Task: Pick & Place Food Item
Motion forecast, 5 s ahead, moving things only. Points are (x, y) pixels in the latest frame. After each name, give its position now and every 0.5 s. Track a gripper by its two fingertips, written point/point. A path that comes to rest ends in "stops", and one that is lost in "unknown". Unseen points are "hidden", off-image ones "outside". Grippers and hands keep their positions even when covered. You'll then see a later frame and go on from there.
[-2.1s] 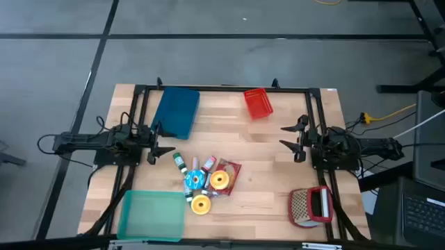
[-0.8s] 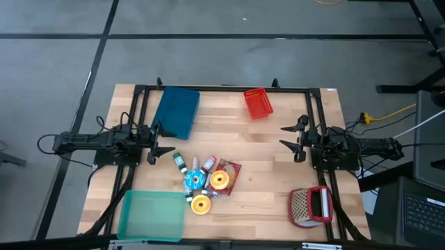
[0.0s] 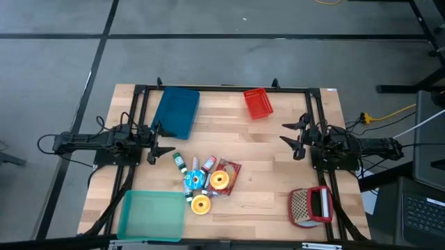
robot's left gripper: (177, 136)/(176, 148) (177, 133)/(176, 144) (175, 126)/(176, 136) (175, 127)/(176, 138) (177, 130)/(176, 140) (188, 137)/(189, 147) (198, 134)/(200, 145) (190, 122)/(194, 132) (184, 121)/(187, 130) stops
robot's right gripper: (280, 137)/(282, 125) (284, 124)/(288, 115) (285, 127)/(286, 118) (285, 128)/(287, 118) (285, 133)/(285, 122) (270, 129)/(273, 119) (250, 148)/(251, 137) (226, 173)/(223, 162) (229, 184)/(224, 174) (224, 188)/(219, 178) (224, 189)/(219, 179)

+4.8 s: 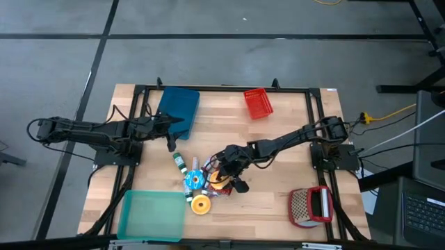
yellow ribbon spool: (220, 180) (220, 179) (219, 178) (209, 154) (226, 123) (249, 105) (254, 101) (257, 100) (257, 101) (256, 103) hidden
robot's right gripper: (222, 189)/(217, 180) (224, 188)/(219, 178) (222, 182)/(222, 181) (204, 165)/(204, 165) (219, 134)/(219, 133) (256, 105)/(256, 105) (254, 98)/(254, 98) (255, 101)/(255, 101) (256, 103)/(256, 103) (252, 104)/(257, 101) (242, 98)/(248, 94)

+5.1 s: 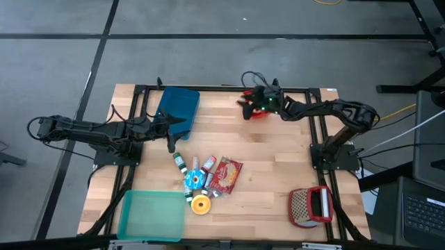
yellow ribbon spool: (201, 204) (201, 204) (201, 204) (201, 204) (201, 204) (201, 202) (201, 192) (202, 182) (221, 153) (240, 125) (259, 96)
dark blue paint bottle: (214, 193) (214, 193) (214, 193) hidden hidden hidden hidden (223, 201) stops
robot's left gripper: (187, 121)/(190, 130) (189, 131)/(191, 140) (189, 131)/(193, 140) (191, 128)/(195, 138) (192, 131)/(194, 140) stops
robot's right gripper: (236, 103)/(240, 98) (218, 142)/(219, 134) (218, 169)/(219, 160) (205, 192)/(206, 183) (203, 204)/(204, 195) (203, 200)/(205, 192) (201, 196)/(201, 195) (205, 173)/(205, 172) (245, 107)/(245, 107) (248, 91)/(248, 91) (264, 96)/(265, 96)

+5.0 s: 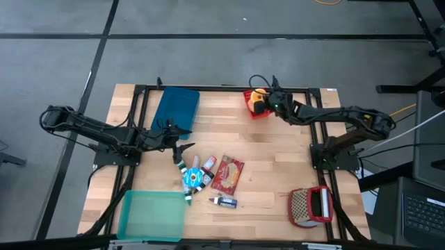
yellow ribbon spool: (255, 105) (255, 105) (254, 106) (252, 106) (251, 107) (250, 109) stops
yellow ribbon spool: (259, 96) (259, 98) (257, 100) (254, 101) (251, 103) (249, 104) stops
small red basket: (258, 103) (258, 103) (256, 103) (254, 104) (252, 105) (251, 106) stops
robot's left gripper: (192, 133)/(195, 143) (193, 133)/(195, 143) (193, 134)/(195, 144) (193, 134)/(195, 144) (193, 134)/(195, 144) (193, 134)/(195, 144) (193, 134)/(195, 144) (193, 134)/(195, 144) (186, 148)/(186, 157) (177, 147)/(178, 157) (175, 148)/(176, 157)
robot's right gripper: (264, 96)/(265, 96) (264, 98)/(264, 98) (259, 97)/(259, 97) (258, 100)/(258, 100) (255, 104)/(255, 104) (250, 105)/(255, 103) (247, 101)/(253, 99) (229, 146)/(232, 138) (210, 165)/(214, 157) (200, 177)/(203, 169) (199, 174)/(203, 166)

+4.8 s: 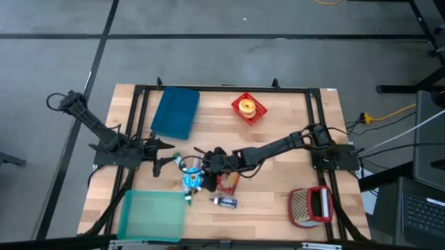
blue ribbon spool: (193, 178) (191, 178) (191, 178) (191, 178) (192, 177) (191, 174) (215, 131) (233, 97) (239, 88) (244, 94) (246, 98)
robot's right gripper: (200, 175)/(203, 167) (197, 176)/(201, 169) (191, 173)/(195, 165) (194, 176)/(197, 169) (194, 175)/(197, 169) (194, 170)/(194, 169) (207, 138)/(207, 137) (243, 91)/(243, 91) (243, 84)/(244, 84) (249, 95)/(249, 95) (249, 97)/(249, 97)

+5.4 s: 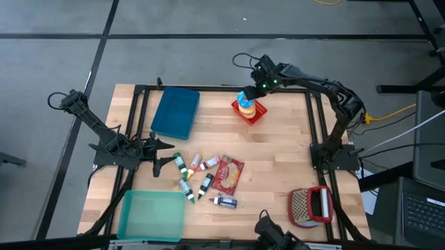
robot's left gripper: (175, 147)/(177, 157) (175, 148)/(177, 157) (175, 148)/(177, 157) (175, 148)/(177, 158) (176, 146)/(178, 156) (178, 140)/(179, 152) (181, 146)/(182, 157) (184, 150)/(185, 160) stops
robot's right gripper: (248, 98)/(249, 98) (251, 104)/(251, 104) (248, 102)/(251, 101) (248, 100)/(254, 98) (244, 83)/(251, 80) (219, 117)/(222, 108) (232, 159)/(235, 151) (243, 168)/(248, 163) (242, 165)/(247, 161) (237, 167)/(241, 164) (238, 165)/(238, 165)

